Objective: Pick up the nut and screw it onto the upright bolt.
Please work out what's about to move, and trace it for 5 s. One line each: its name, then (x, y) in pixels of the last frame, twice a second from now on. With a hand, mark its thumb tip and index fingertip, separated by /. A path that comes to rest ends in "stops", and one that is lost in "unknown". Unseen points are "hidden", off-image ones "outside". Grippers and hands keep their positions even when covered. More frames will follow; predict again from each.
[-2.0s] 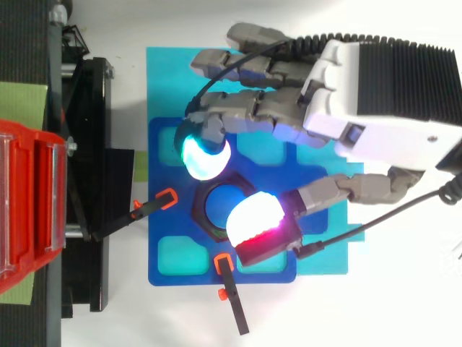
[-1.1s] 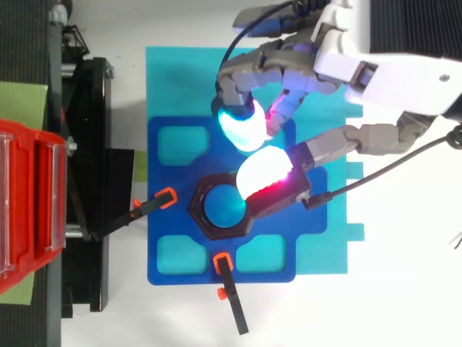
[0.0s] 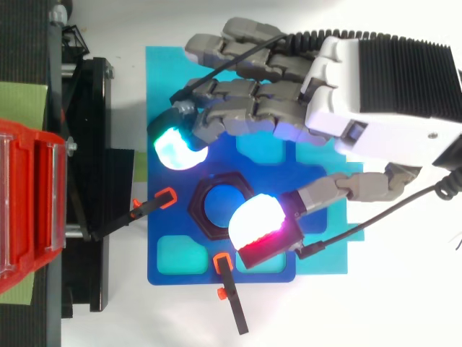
five-fingered robot hand: (245, 229)/(178, 154) (246, 231)/(190, 160) (247, 232)/(202, 166) (252, 207)/(228, 156) (254, 183)/(238, 137) (251, 190)/(195, 121) (243, 237)/(171, 167) (239, 259)/(172, 187) (241, 247)/(190, 178) (245, 232)/(210, 163) (247, 215)/(229, 157)

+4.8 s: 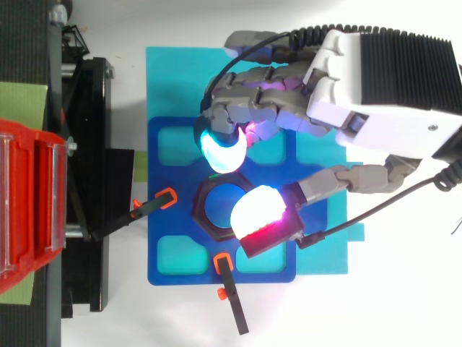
five-fingered robot hand: (246, 220)/(224, 158) (248, 207)/(237, 154) (249, 193)/(217, 132) (243, 213)/(182, 139) (238, 241)/(168, 163) (238, 260)/(175, 183) (240, 257)/(186, 184) (243, 243)/(200, 173) (247, 227)/(217, 164) (249, 212)/(231, 160) (246, 203)/(232, 158)

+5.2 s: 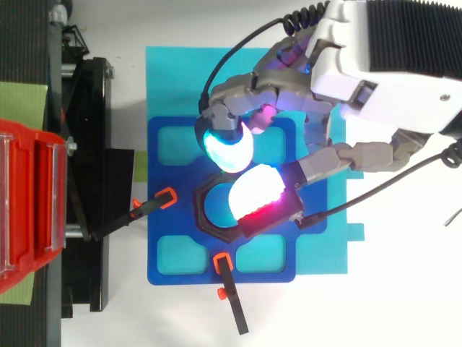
five-fingered robot hand: (244, 200)/(230, 157) (241, 206)/(195, 139) (232, 226)/(167, 157) (226, 242)/(160, 179) (230, 250)/(168, 188) (233, 247)/(182, 185) (237, 230)/(197, 172) (240, 210)/(215, 159) (241, 190)/(235, 148) (242, 182)/(207, 121) (238, 190)/(180, 116)

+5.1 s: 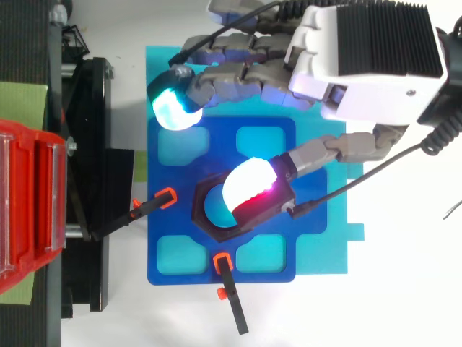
five-fingered robot hand: (238, 192)/(175, 116) (229, 242)/(166, 174) (226, 258)/(171, 192) (230, 236)/(188, 177) (236, 206)/(210, 157) (242, 179)/(212, 135) (238, 197)/(202, 148) (232, 226)/(190, 170) (226, 255)/(178, 193) (226, 256)/(180, 194) (229, 240)/(188, 180)

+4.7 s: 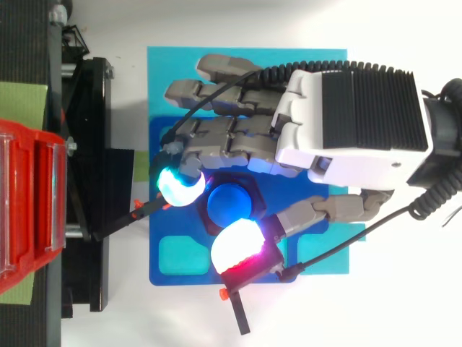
five-fingered robot hand: (226, 254)/(181, 192) (230, 231)/(193, 171) (237, 211)/(212, 162) (241, 195)/(211, 141) (245, 179)/(209, 119) (237, 209)/(185, 146) (231, 236)/(169, 170) (230, 242)/(187, 184) (235, 218)/(207, 164) (240, 202)/(226, 154) (243, 189)/(212, 131)

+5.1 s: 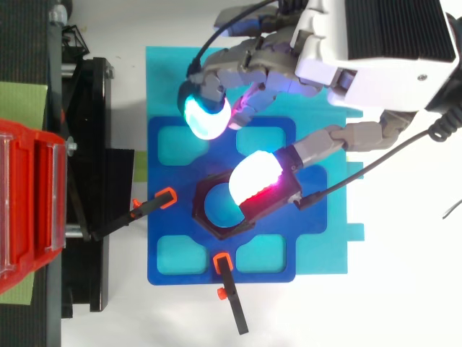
five-fingered robot hand: (243, 186)/(207, 125) (238, 211)/(197, 144) (233, 236)/(186, 164) (230, 257)/(178, 180) (230, 261)/(182, 185) (233, 249)/(192, 177) (241, 213)/(214, 154) (241, 206)/(210, 145) (240, 207)/(199, 139) (237, 215)/(189, 141) (232, 244)/(186, 166)

